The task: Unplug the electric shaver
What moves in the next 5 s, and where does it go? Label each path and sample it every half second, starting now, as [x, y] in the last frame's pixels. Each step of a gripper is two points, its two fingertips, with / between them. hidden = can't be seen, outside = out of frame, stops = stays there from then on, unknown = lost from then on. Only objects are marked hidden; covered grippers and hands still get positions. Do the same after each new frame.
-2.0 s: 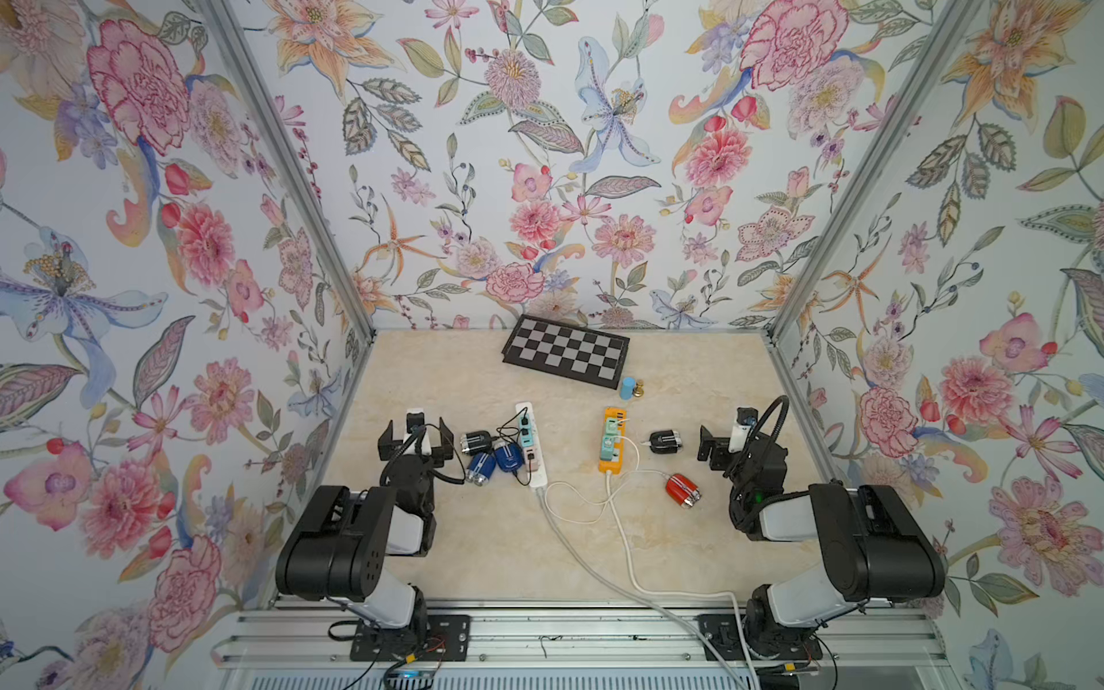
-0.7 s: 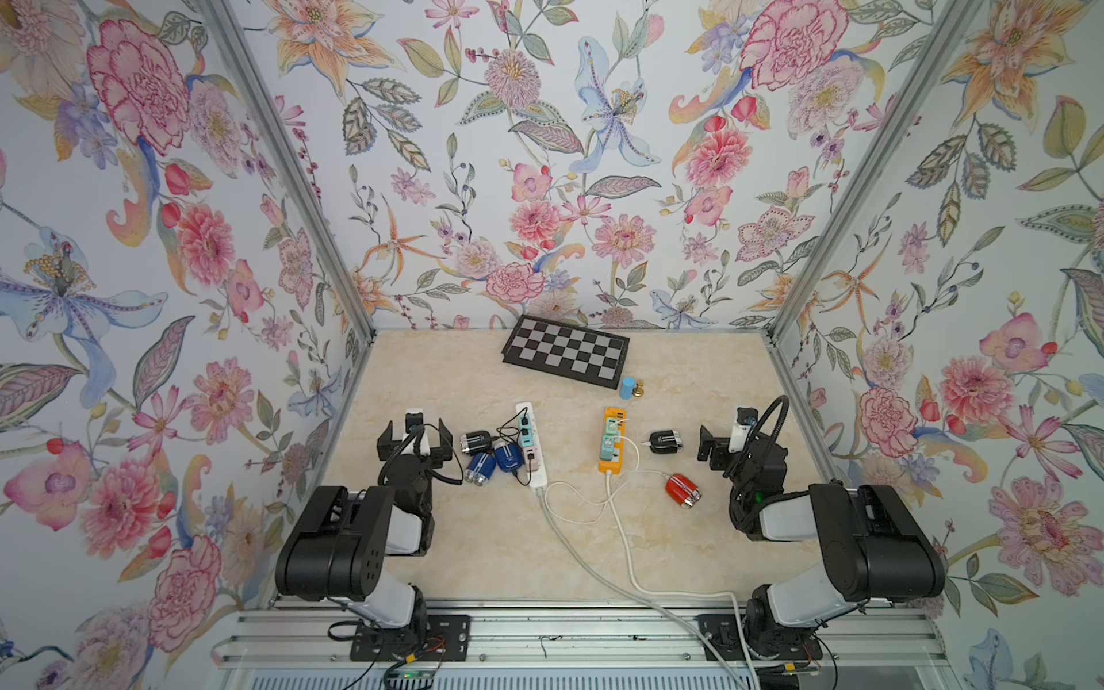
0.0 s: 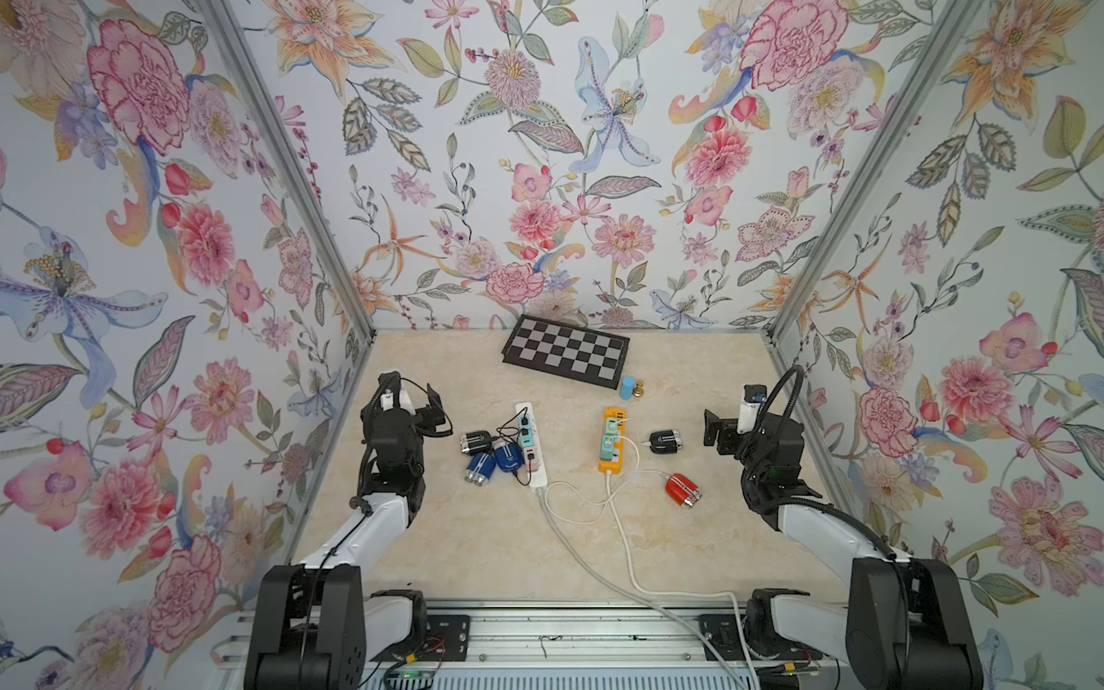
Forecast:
red electric shaver: [683, 490] [683, 490] [683, 490] [683, 490] [683, 490] [683, 490] [683, 490] [683, 490] [681, 488] [685, 488] [687, 467]
robot's left gripper: [381, 396]/[428, 387] [422, 423]/[466, 412] [459, 427]/[502, 424] [503, 396]/[546, 400] [525, 375]/[568, 382] [529, 371]/[572, 377] [529, 373]/[571, 380] [529, 372]/[572, 379] [529, 372]/[572, 379] [531, 371]/[573, 378] [577, 385]/[615, 397]
robot's right gripper: [706, 412]/[751, 411] [683, 398]/[725, 389] [671, 426]/[709, 415] [680, 457]/[707, 437] [680, 493]/[701, 468] [679, 506]/[699, 482] [678, 502]/[697, 479] [677, 500]/[693, 478] [673, 502]/[689, 480] [677, 501]/[691, 483] [677, 477]/[694, 458]

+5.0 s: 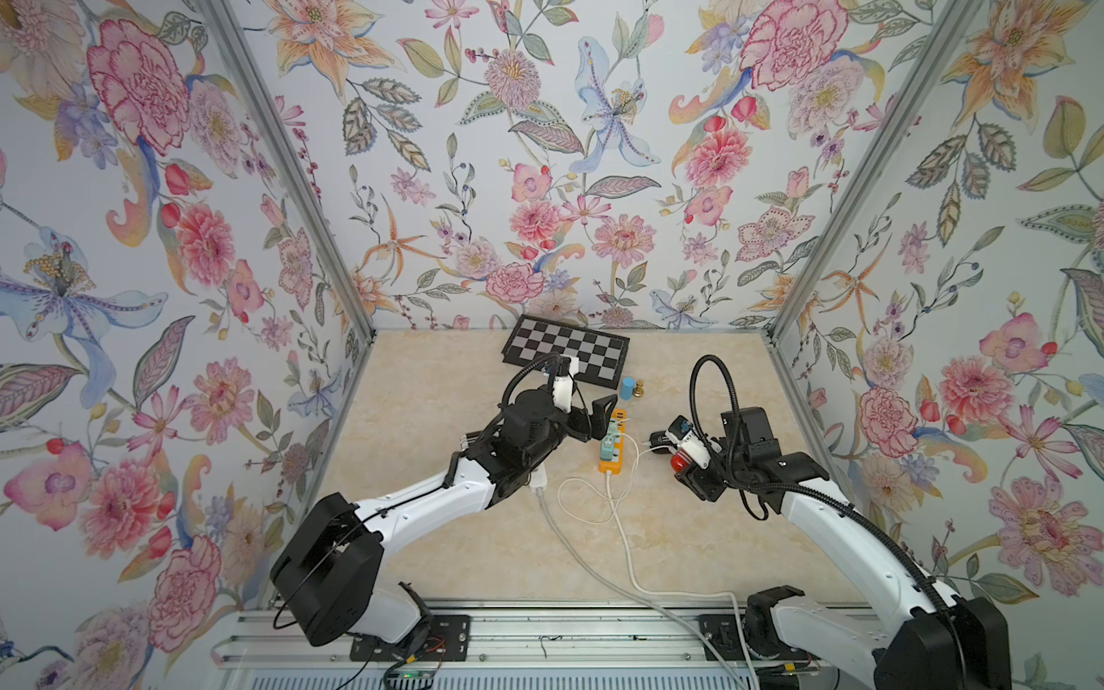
red electric shaver: [687, 467] [688, 448] [688, 444] [691, 437] [693, 434] [693, 437] [692, 439] [690, 437] [690, 434] stops
robot's left gripper: [577, 385]/[615, 397] [623, 389]/[652, 407] [647, 401]/[669, 422] [658, 415]/[677, 437] [666, 425]/[684, 445] [671, 421]/[687, 439] [674, 418]/[685, 428] [678, 415]/[682, 419] [678, 411]/[683, 415] [678, 407]/[683, 411] [680, 404]/[682, 405]
robot's right gripper: [677, 477]/[694, 458] [673, 460]/[691, 440] [673, 456]/[691, 435] [674, 450]/[691, 429] [676, 446]/[693, 423] [678, 446]/[695, 422] [678, 445]/[694, 421] [677, 448]/[692, 422] [678, 442]/[694, 416] [677, 435]/[695, 411] [678, 432]/[696, 408]

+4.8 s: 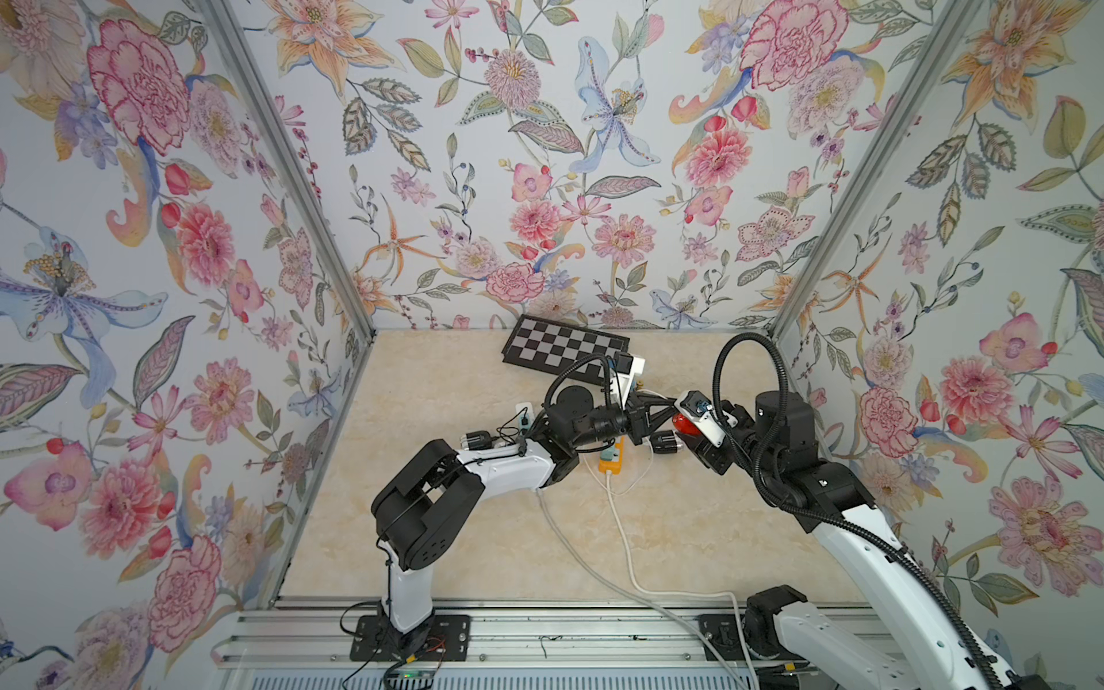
red electric shaver: [690, 428] [690, 428] [689, 431] [688, 435] [691, 443] [697, 453] [698, 475] [693, 495] stops
robot's left gripper: [681, 405]/[682, 406] [677, 398]/[679, 399] [675, 404]/[677, 405] [676, 409]/[677, 410] [665, 400]/[667, 401] [664, 392]/[666, 393] [664, 402]/[666, 403] [666, 409]/[667, 410] [661, 419]/[662, 421] [669, 441]/[670, 443] [697, 504]/[699, 506]
robot's right gripper: [677, 432]/[696, 408] [676, 428]/[695, 405] [674, 435]/[693, 412] [678, 440]/[696, 416] [693, 442]/[714, 421] [691, 453]/[711, 433] [694, 483]/[709, 460] [693, 500]/[705, 477] [692, 509]/[704, 486] [724, 456]/[749, 437] [756, 427]/[790, 416]

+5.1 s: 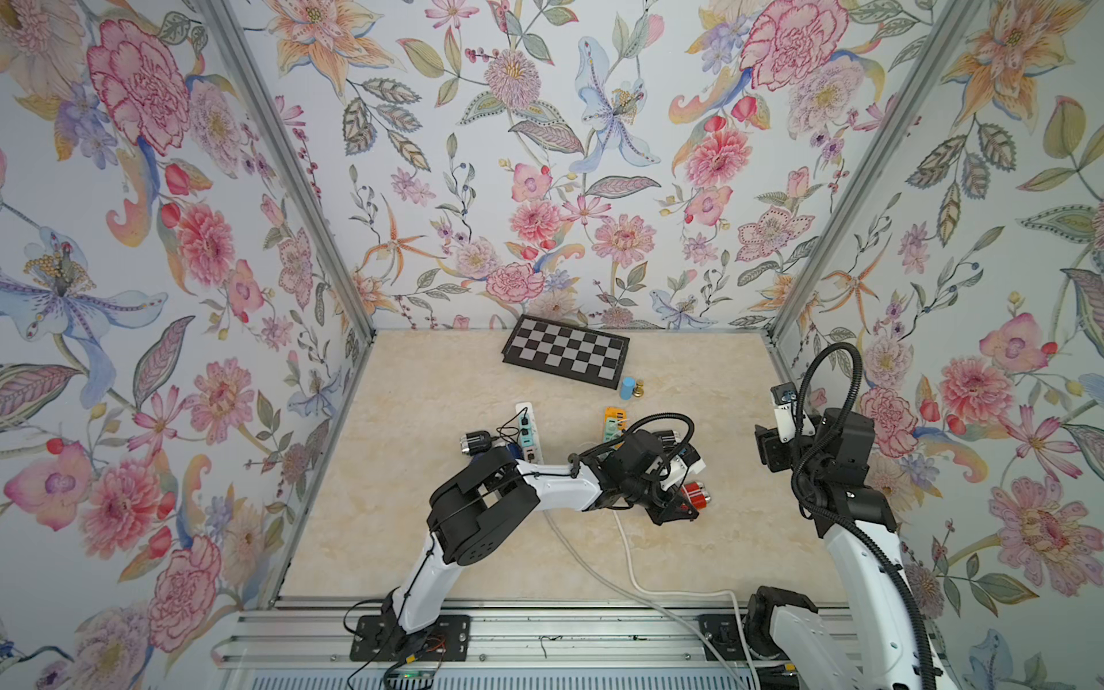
robot's left gripper: [695, 512]/[697, 514] [688, 511]/[702, 531] [681, 440]/[705, 474] [574, 348]/[615, 359] [545, 328]/[586, 330] [531, 327]/[572, 325] [533, 340]/[572, 334] [533, 350]/[572, 342] [543, 367]/[581, 356] [557, 397]/[592, 383] [582, 419]/[614, 406]
robot's right gripper: [757, 427]/[791, 418] [754, 422]/[791, 413] [737, 402]/[773, 393] [644, 431]/[675, 422] [606, 462]/[638, 460] [599, 444]/[627, 445] [593, 446]/[615, 446] [599, 447]/[612, 446] stops

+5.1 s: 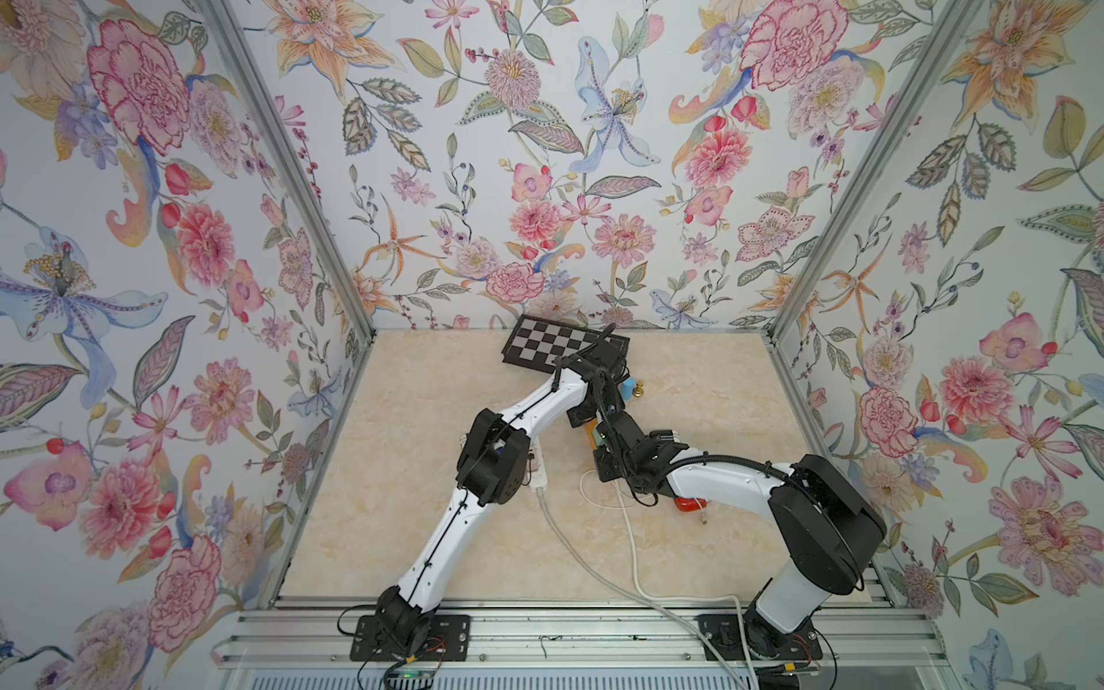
thin white charging cable: [635, 492] [635, 492] [635, 493] [635, 494] [635, 495] [635, 494] [642, 489] [677, 481] [750, 490] [769, 492] [765, 492]
teal plug adapter: hidden hidden hidden hidden hidden hidden [635, 438] [659, 423] hidden hidden [730, 443]
robot's left gripper: [583, 420]/[614, 408] [585, 423]/[610, 413] [586, 427]/[611, 417] [588, 428]/[608, 420] [592, 431]/[611, 424] [592, 431]/[611, 424] [590, 428]/[611, 420] [582, 422]/[610, 414] [572, 390]/[611, 385] [565, 377]/[605, 377] [561, 376]/[601, 380]
robot's right gripper: [600, 455]/[610, 452] [600, 455]/[610, 452] [599, 456]/[609, 452] [599, 457]/[609, 453] [604, 458]/[615, 454] [600, 456]/[611, 451] [622, 441]/[634, 437] [665, 417]/[678, 416] [733, 402]/[746, 404] [739, 426]/[751, 429] [727, 436]/[738, 438]

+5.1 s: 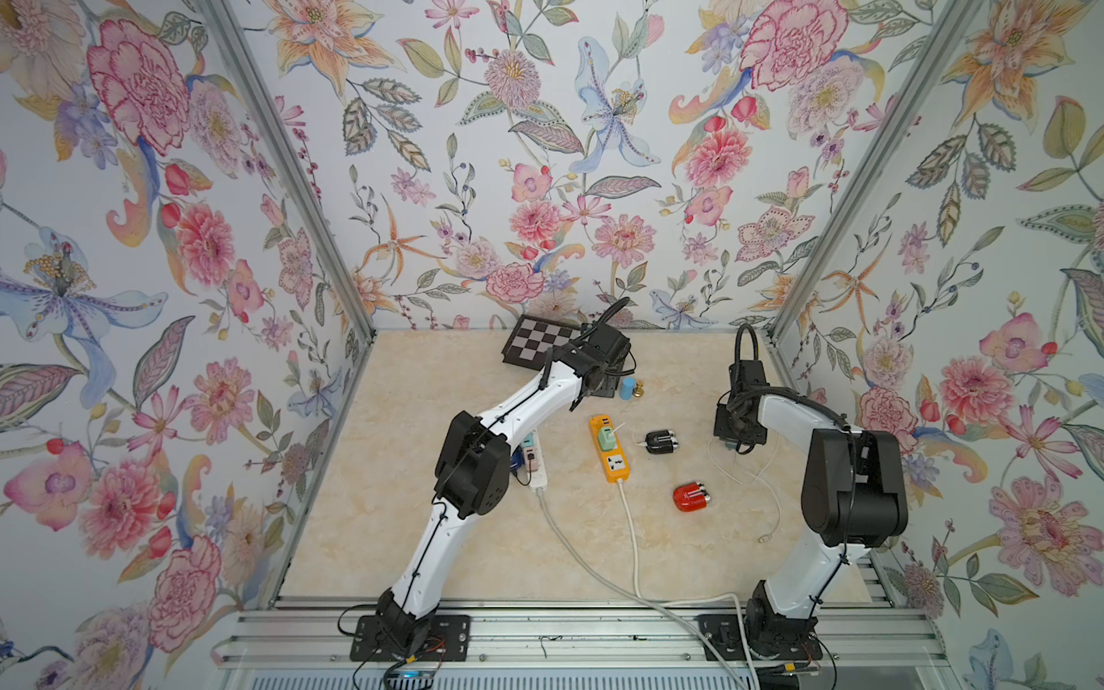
robot's right gripper: [726, 435]/[738, 437] [728, 438]/[740, 442] [723, 434]/[732, 441] [728, 422]/[745, 435] [681, 419]/[706, 414] [660, 443]/[673, 422] [651, 443]/[657, 418] [652, 452]/[657, 427] [659, 465]/[664, 443] stops

